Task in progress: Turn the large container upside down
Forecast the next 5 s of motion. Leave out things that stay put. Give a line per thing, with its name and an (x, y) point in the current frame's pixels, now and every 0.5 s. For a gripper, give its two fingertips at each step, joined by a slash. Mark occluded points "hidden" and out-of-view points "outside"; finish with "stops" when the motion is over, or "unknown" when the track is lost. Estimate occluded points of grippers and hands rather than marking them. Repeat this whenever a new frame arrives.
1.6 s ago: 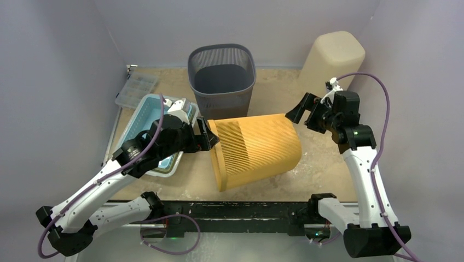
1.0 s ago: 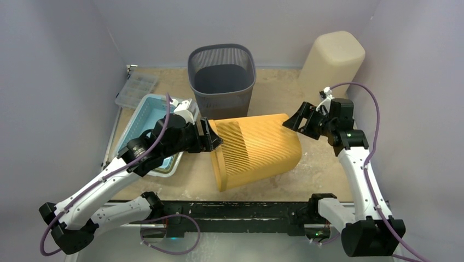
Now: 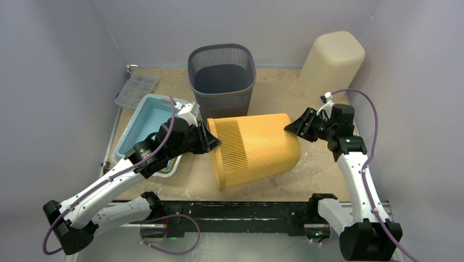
yellow ribbed bin: (254, 150) (258, 145) (262, 140) (266, 135) (265, 138) stops
robot's left gripper: (217, 142)/(221, 142) (220, 142)/(223, 141) (223, 142)/(226, 141) (226, 144)/(228, 143) (229, 159)/(231, 158) (231, 159)/(232, 159) (224, 155)/(228, 154) (181, 131)/(203, 131) (159, 127)/(182, 124) (153, 125)/(178, 122) (153, 125)/(177, 122)
robot's right gripper: (284, 128)/(291, 131) (288, 123)/(294, 126) (291, 113)/(298, 116) (293, 106)/(300, 107) (283, 117)/(288, 115) (280, 124)/(285, 124) (280, 124)/(285, 124) (283, 119)/(292, 120) (286, 115)/(300, 116) (255, 117)/(271, 116) (227, 149)/(248, 138)

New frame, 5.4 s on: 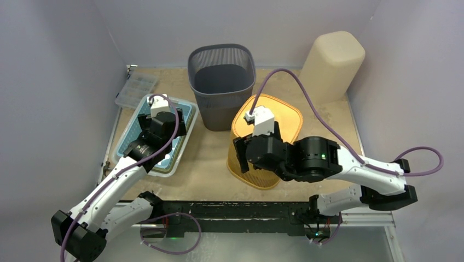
yellow ribbed bin: (264, 141) (265, 140) (272, 134) (276, 127) (276, 127) (278, 126) (292, 123) (301, 122) (301, 121) (302, 118) (305, 116)
robot's right gripper: (238, 154)/(261, 143) (237, 166)/(258, 153) (259, 148)/(284, 145) (265, 140)/(291, 142) (241, 125)/(263, 123) (240, 115)/(266, 112) (274, 104)/(300, 106) (262, 107)/(287, 105) (275, 131)/(299, 135) (294, 119)/(320, 125) (314, 105)/(340, 115)

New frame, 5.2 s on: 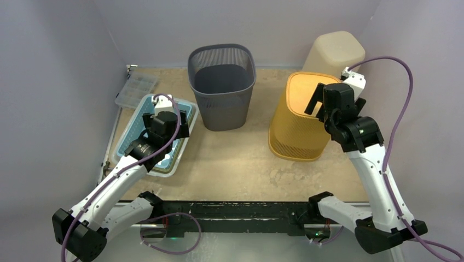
yellow ribbed bin: (306, 116) (306, 116) (306, 116) (312, 117) (329, 116) (329, 116) (329, 116) (332, 111) (333, 107) (335, 107) (339, 106)
robot's right gripper: (314, 104)/(340, 114) (310, 85)/(337, 93) (278, 101)/(302, 103) (293, 105)/(317, 108) (304, 99)/(330, 105) (313, 109)/(335, 123) (317, 109)/(338, 125) (340, 99)/(360, 117) (348, 93)/(368, 109) (311, 85)/(331, 92) (293, 100)/(315, 106)

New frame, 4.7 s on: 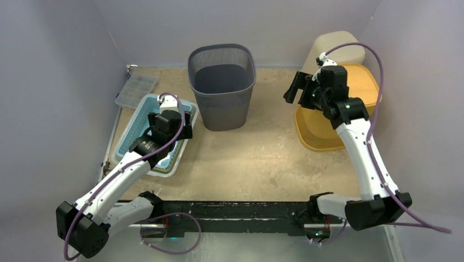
yellow ribbed bin: (336, 107) (342, 105) (348, 102) (351, 101) (349, 101) (345, 99) (344, 98) (347, 97) stops
robot's left gripper: (163, 127)/(187, 126) (163, 127)/(187, 126) (163, 127)/(187, 126) (163, 127)/(187, 126) (164, 127)/(187, 126) (164, 127)/(187, 126) (163, 127)/(187, 126) (162, 92)/(188, 88) (163, 87)/(185, 82) (171, 86)/(191, 82) (179, 80)/(196, 77)
robot's right gripper: (286, 95)/(306, 100) (297, 100)/(320, 106) (306, 96)/(329, 103) (306, 96)/(329, 104) (349, 91)/(369, 108) (336, 87)/(355, 100) (329, 85)/(348, 96) (300, 105)/(315, 109) (285, 124)/(300, 127) (284, 129)/(299, 132) (284, 128)/(299, 132)

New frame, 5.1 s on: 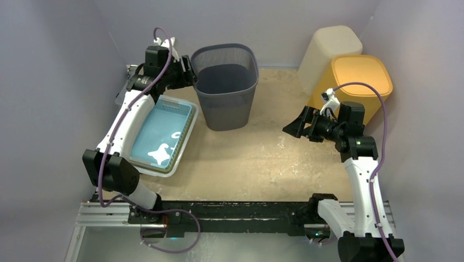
gray ribbed bin: (225, 86) (222, 91) (242, 110) (259, 134) (264, 135) (263, 136) (260, 139) (258, 142) (256, 145) stops
robot's left gripper: (184, 81)/(197, 79) (192, 91)/(194, 90) (207, 107)/(208, 106) (220, 140)/(221, 139) (229, 145)/(230, 144) (225, 151)/(229, 149) (217, 157)/(225, 153) (212, 154)/(223, 150) (202, 136)/(217, 132) (177, 124)/(200, 120) (202, 120)/(220, 120)
robot's right gripper: (284, 128)/(299, 132) (284, 127)/(299, 130) (284, 125)/(299, 128) (286, 119)/(301, 120) (284, 122)/(297, 121) (283, 126)/(296, 123) (283, 128)/(295, 125) (282, 129)/(295, 126) (282, 131)/(295, 129) (286, 127)/(303, 131) (296, 123)/(314, 133)

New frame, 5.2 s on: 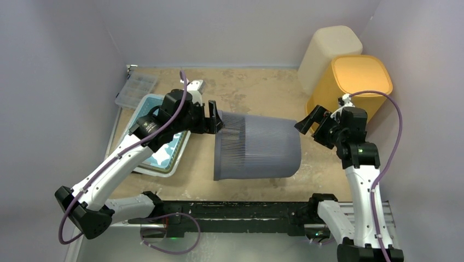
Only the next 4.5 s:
gray ribbed bin: (256, 145) (257, 145) (257, 145) (258, 145) (258, 143) (260, 140) (260, 139) (261, 137) (261, 136) (251, 137)
robot's left gripper: (207, 123)/(224, 124) (215, 128)/(226, 130) (218, 130)/(224, 131) (221, 129)/(225, 129) (221, 128)/(225, 128) (221, 126)/(225, 126) (218, 126)/(222, 126) (217, 124)/(221, 124) (216, 124)/(219, 124) (211, 137)/(213, 137)
robot's right gripper: (297, 125)/(314, 135) (293, 128)/(309, 139) (291, 129)/(307, 139) (289, 130)/(300, 137) (289, 128)/(299, 134) (292, 119)/(302, 126) (291, 115)/(301, 120) (288, 113)/(299, 115) (288, 111)/(298, 113) (273, 113)/(283, 114)

